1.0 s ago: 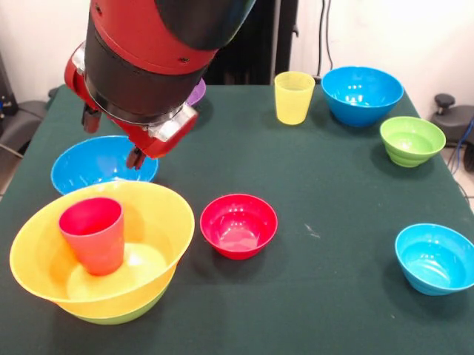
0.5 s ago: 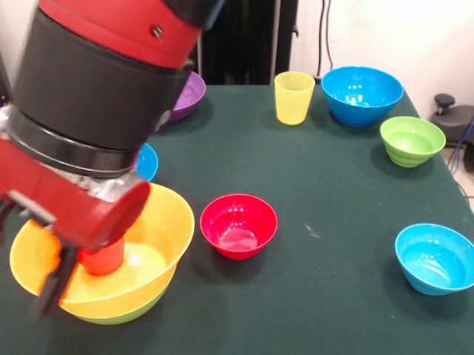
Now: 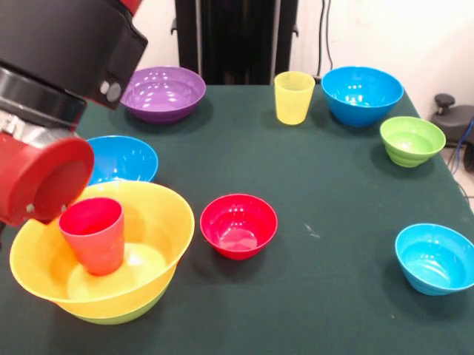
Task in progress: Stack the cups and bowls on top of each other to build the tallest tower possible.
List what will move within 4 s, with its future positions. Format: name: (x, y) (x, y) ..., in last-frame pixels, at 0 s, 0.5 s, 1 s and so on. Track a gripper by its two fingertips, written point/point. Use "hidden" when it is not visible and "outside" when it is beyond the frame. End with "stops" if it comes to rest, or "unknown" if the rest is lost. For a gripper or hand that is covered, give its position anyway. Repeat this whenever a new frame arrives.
gripper: outside (14, 252)/outside (160, 164)/(125, 140) (217, 142)/(181, 121) (246, 175)/(210, 154) (264, 196)/(233, 173) (262, 220)/(233, 196) (261, 258)/(233, 234) (277, 277)/(251, 254)

